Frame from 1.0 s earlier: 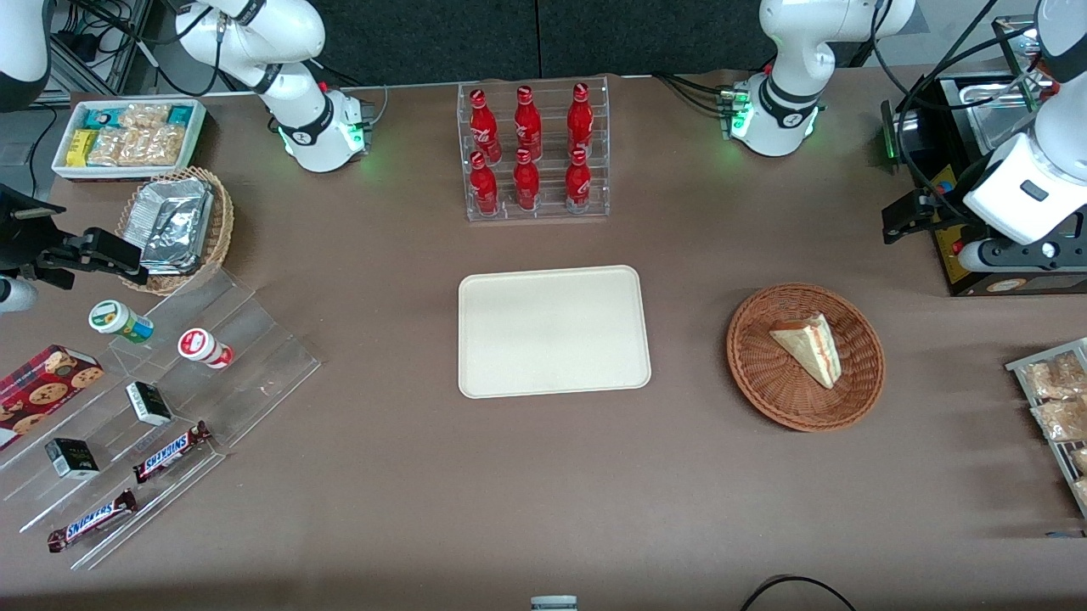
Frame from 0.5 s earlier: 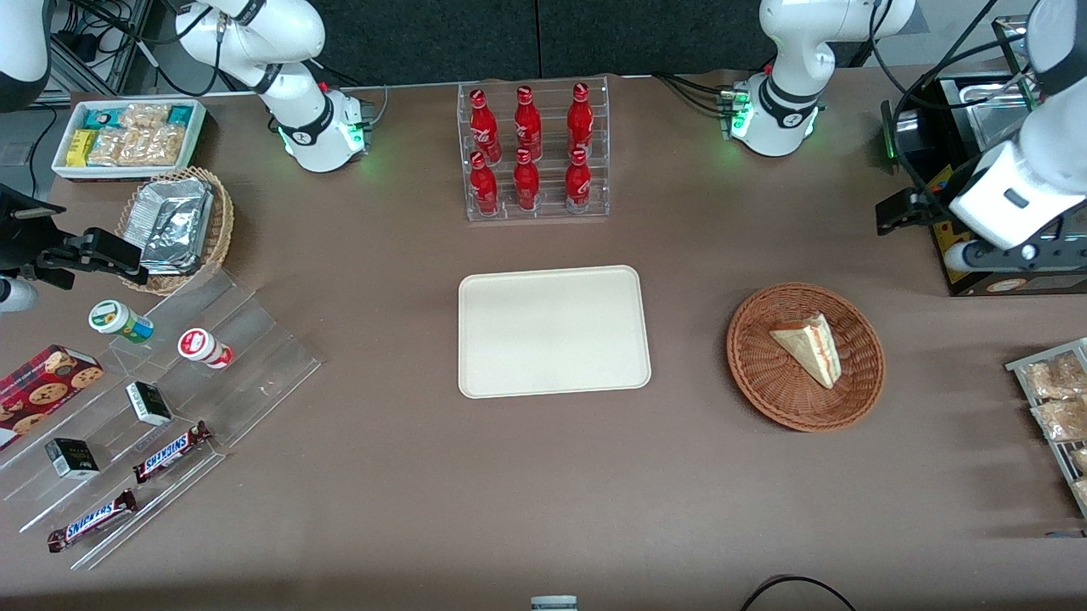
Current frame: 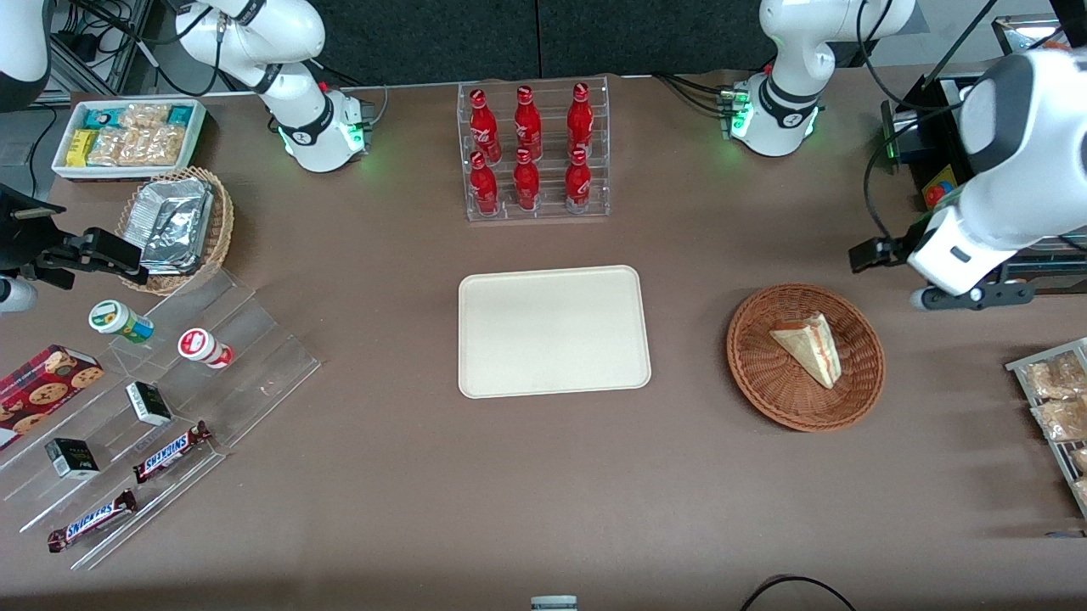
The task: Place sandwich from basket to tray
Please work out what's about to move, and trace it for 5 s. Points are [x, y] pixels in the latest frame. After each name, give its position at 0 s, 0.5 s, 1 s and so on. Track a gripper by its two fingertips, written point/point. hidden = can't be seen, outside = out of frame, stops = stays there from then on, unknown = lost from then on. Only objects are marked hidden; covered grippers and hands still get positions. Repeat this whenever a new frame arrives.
triangular sandwich: [810, 348] [810, 348] [810, 348] [810, 348] [810, 348] [810, 347] [805, 350] [738, 350] [639, 347] [593, 343] [564, 338]
gripper: [855, 269]/[914, 264] [828, 306]/[877, 292] [819, 337]/[857, 312] [804, 344]/[838, 317] [800, 340]/[828, 316] [808, 334]/[817, 325] [813, 332]/[819, 327] [741, 327]/[749, 324] [637, 321]/[645, 320] [576, 317]/[584, 316] [560, 318]/[567, 316]

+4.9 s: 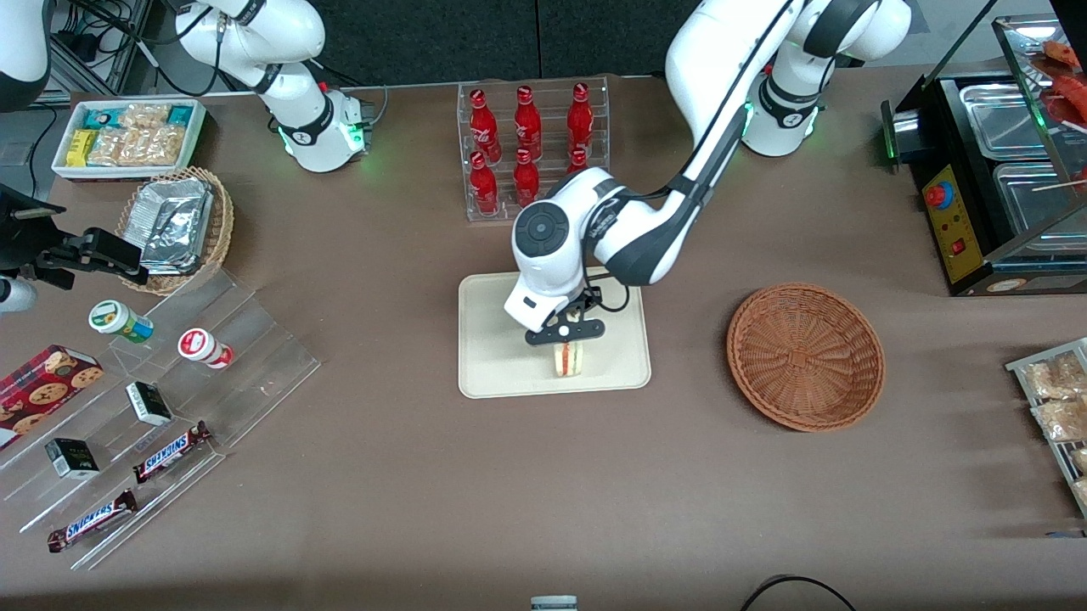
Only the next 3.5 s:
gripper: [565, 317]/[572, 316] [554, 315]/[561, 314] [551, 311]/[559, 310] [534, 313]/[573, 308] [546, 332]/[594, 322] [624, 351]/[676, 343] [709, 347]/[763, 342] [788, 307]/[846, 304]

